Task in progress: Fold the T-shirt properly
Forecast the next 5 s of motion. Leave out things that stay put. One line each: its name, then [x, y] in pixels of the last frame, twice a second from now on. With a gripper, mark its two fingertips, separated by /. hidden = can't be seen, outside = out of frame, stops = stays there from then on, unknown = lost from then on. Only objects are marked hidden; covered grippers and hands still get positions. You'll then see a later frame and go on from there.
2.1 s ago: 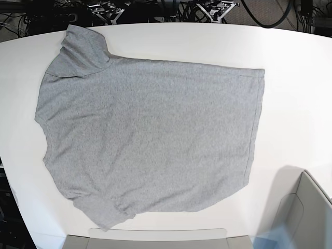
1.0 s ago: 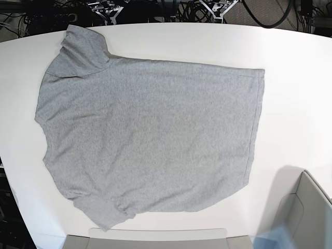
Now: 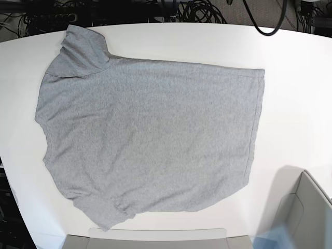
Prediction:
grey T-shirt: [145, 130] [145, 130] [145, 130] [145, 130] [145, 130] [145, 130] [145, 130] [145, 130] [144, 130] [144, 126] [149, 113]
robot's left gripper: outside [239, 3]/[233, 3] [239, 14]/[232, 13] [239, 15]/[233, 14] [239, 16]/[232, 16] [250, 53]/[238, 55] [268, 68]/[263, 74] [257, 73]/[252, 79] [239, 72]/[237, 74] [246, 61]/[246, 62] [262, 43]/[261, 44]
robot's right gripper: outside [85, 8]/[79, 9] [58, 35]/[49, 34] [58, 50]/[50, 47] [86, 53]/[79, 50] [86, 49]/[79, 47] [81, 49]/[74, 46] [81, 49]/[74, 46] [79, 48]/[77, 48] [62, 53]/[62, 53] [52, 45]/[52, 45]

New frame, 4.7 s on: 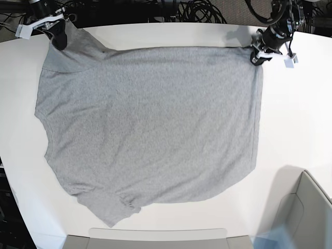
grey T-shirt: [145, 121] [151, 108] [151, 117] [152, 125] [153, 134] [153, 136] stops
robot's left gripper: [250, 55]/[249, 56] [262, 45]/[262, 45] [266, 73]/[265, 74] [272, 94]/[271, 95] [264, 112]/[263, 113] [263, 121]/[263, 122] [270, 128]/[265, 133] [275, 97]/[269, 101] [261, 94]/[253, 98] [266, 93]/[258, 97] [254, 94]/[253, 95]
robot's right gripper: [60, 49]/[60, 49] [47, 45]/[46, 45] [51, 61]/[51, 61] [50, 90]/[49, 90] [47, 119]/[47, 119] [61, 132]/[60, 132] [58, 140]/[46, 141] [43, 109]/[31, 109] [41, 98]/[29, 98] [44, 96]/[32, 95] [58, 93]/[46, 94]

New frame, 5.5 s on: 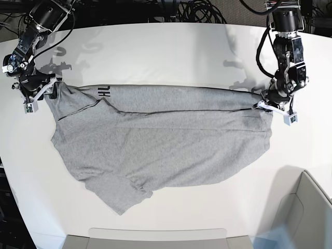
grey T-shirt: [155, 136] [152, 124] [152, 114] [153, 110] [153, 110] [153, 110] [153, 110] [153, 111] [154, 111] [153, 111] [152, 109]
robot's left gripper: [254, 92]/[253, 92] [252, 69]/[251, 69] [256, 56]/[252, 56] [277, 91]/[266, 91] [279, 114]/[268, 110] [277, 119]/[266, 115] [261, 125]/[250, 121] [246, 124]/[240, 121] [261, 127]/[260, 127] [243, 99]/[242, 99] [246, 104]/[237, 96]
robot's right gripper: [52, 94]/[41, 94] [53, 78]/[41, 79] [35, 92]/[23, 92] [50, 113]/[37, 115] [75, 122]/[62, 126] [76, 118]/[64, 121] [75, 113]/[62, 117] [75, 114]/[62, 117] [75, 114]/[62, 118] [75, 113]/[62, 117] [81, 114]/[69, 119]

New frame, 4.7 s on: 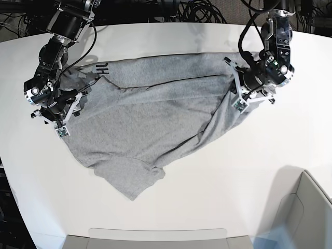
grey T-shirt: [151, 109] [152, 109] [152, 109] [152, 109] [154, 110] [159, 112] [160, 115] [160, 115] [160, 115] [163, 111] [164, 110]
robot's left gripper: [231, 85]/[230, 84] [264, 113]/[253, 107] [258, 105]/[246, 98] [250, 103]/[241, 97] [253, 114]/[253, 114] [254, 136]/[253, 136] [256, 145]/[252, 143] [285, 150]/[276, 147] [267, 92]/[267, 92] [268, 64]/[267, 64] [292, 81]/[291, 81]
robot's right gripper: [75, 113]/[62, 117] [80, 113]/[68, 118] [80, 113]/[68, 118] [80, 113]/[68, 118] [80, 113]/[68, 118] [80, 112]/[68, 117] [80, 109]/[68, 113] [80, 108]/[67, 112] [81, 120]/[69, 125] [72, 114]/[60, 118] [66, 113]/[54, 116]

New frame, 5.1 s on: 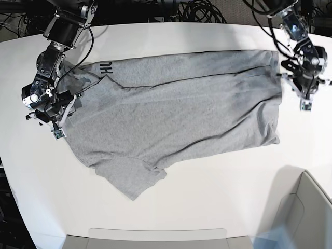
grey T-shirt: [164, 110] [164, 110] [164, 109] [151, 102] [151, 102] [151, 102] [151, 102] [152, 102] [152, 102] [151, 102] [154, 104]
robot's left gripper: [296, 90]/[293, 90] [290, 122]/[277, 117] [289, 119]/[276, 114] [289, 119]/[276, 114] [284, 115]/[271, 110] [282, 115]/[269, 110] [281, 112]/[268, 107] [281, 124]/[268, 120] [271, 152]/[256, 148] [253, 141]/[239, 137] [249, 146]/[248, 145]
robot's right gripper: [67, 113]/[55, 117] [73, 146]/[61, 150] [84, 133]/[73, 135] [73, 116]/[60, 119] [78, 162]/[66, 166] [78, 159]/[67, 160] [97, 159]/[86, 162] [103, 156]/[99, 157] [103, 154]/[100, 155] [103, 154]/[100, 155] [99, 161]/[99, 161]

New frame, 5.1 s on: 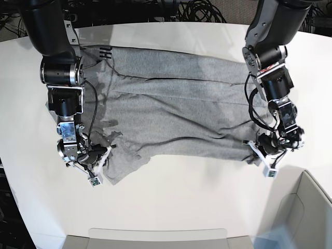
grey T-shirt: [155, 105] [160, 105] [166, 106] [167, 103] [167, 99] [166, 95] [166, 94] [166, 94] [165, 93] stops
robot's left gripper: [251, 150]/[250, 150] [263, 139]/[262, 139] [277, 139]/[276, 138] [285, 127]/[284, 127] [289, 110]/[288, 110] [288, 104]/[287, 104] stops
robot's right gripper: [100, 163]/[99, 163] [104, 161]/[104, 162] [99, 149]/[99, 150] [99, 127]/[99, 127] [89, 93]/[89, 94] [90, 95]/[86, 97] [104, 120]/[89, 126] [110, 118]/[97, 122] [124, 116]/[111, 121] [112, 126]/[111, 127] [110, 122]/[108, 122]

